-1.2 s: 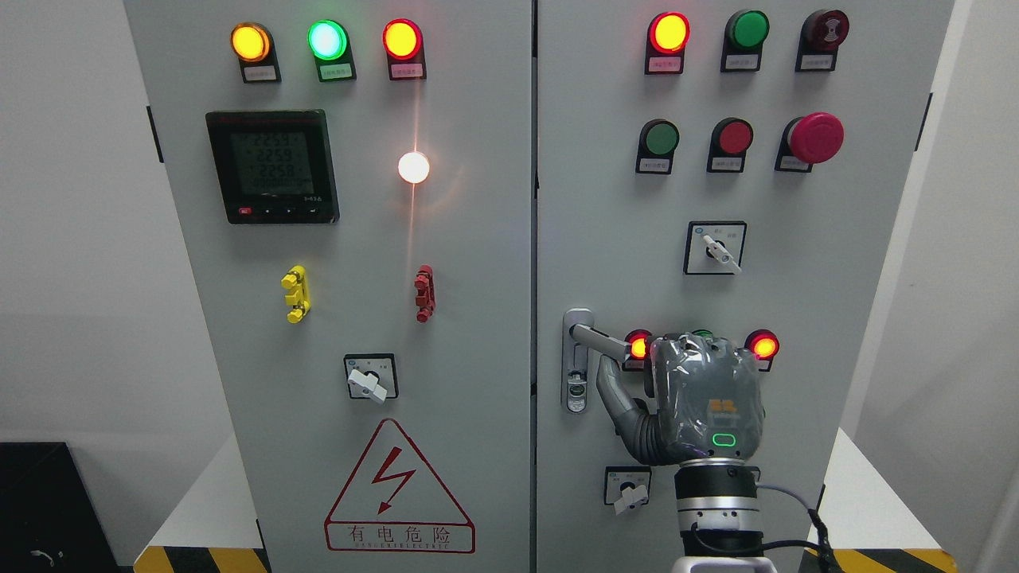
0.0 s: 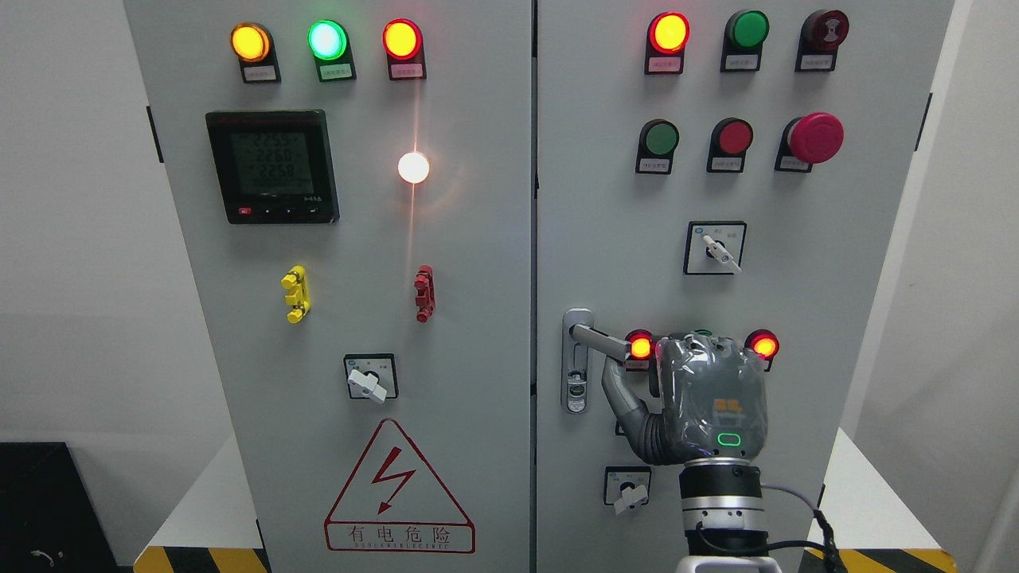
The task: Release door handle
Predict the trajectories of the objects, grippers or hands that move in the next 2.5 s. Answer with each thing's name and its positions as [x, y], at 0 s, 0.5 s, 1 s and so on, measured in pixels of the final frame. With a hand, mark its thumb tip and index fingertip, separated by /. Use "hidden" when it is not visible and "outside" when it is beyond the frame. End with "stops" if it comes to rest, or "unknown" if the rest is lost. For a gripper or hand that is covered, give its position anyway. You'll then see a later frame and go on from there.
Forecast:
gray five-fingered robot hand: [610, 361]/[656, 344] [613, 364]/[661, 350] [619, 393]/[664, 372] [636, 448]/[687, 413] [664, 495]/[709, 427] [685, 520]/[723, 423]

